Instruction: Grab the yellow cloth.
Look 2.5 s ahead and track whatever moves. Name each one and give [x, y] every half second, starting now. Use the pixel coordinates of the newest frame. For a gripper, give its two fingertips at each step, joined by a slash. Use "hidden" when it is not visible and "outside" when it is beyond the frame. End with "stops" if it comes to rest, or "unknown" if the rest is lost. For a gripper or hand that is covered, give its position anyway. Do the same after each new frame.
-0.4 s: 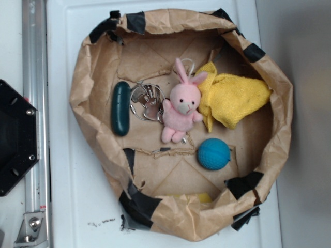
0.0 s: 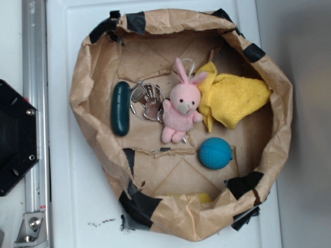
yellow cloth: [231, 97] [231, 97] [231, 97] [226, 92] [221, 88] [213, 80]
black robot gripper: outside [129, 65]/[127, 114] [187, 75]/[185, 120] [204, 71]/[201, 110] [220, 67]/[216, 101] [208, 74]/[206, 87]

